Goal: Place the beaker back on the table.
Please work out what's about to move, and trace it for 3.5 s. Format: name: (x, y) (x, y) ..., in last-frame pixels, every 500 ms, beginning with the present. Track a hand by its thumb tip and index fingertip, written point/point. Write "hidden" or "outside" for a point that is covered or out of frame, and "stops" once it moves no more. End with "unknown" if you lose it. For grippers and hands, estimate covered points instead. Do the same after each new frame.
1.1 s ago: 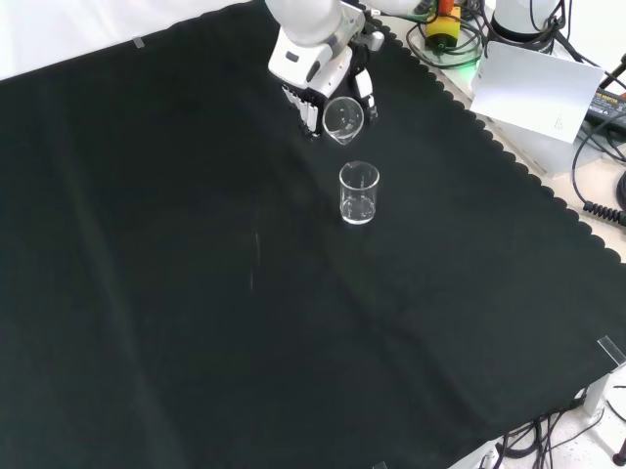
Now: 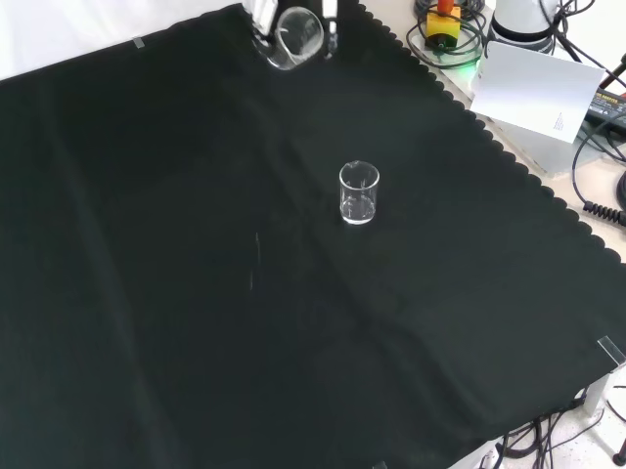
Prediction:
clear glass beaker: (294, 38) (282, 80) (290, 141) (281, 165) (269, 179) (259, 192) (250, 199) (243, 203)
white robot hand: (330, 56)/(268, 54) (317, 91)/(254, 99) (323, 147)/(266, 159) (313, 169)/(257, 183) (301, 184)/(246, 197) (291, 197)/(236, 208) (279, 200)/(225, 213) (273, 193)/(214, 209)

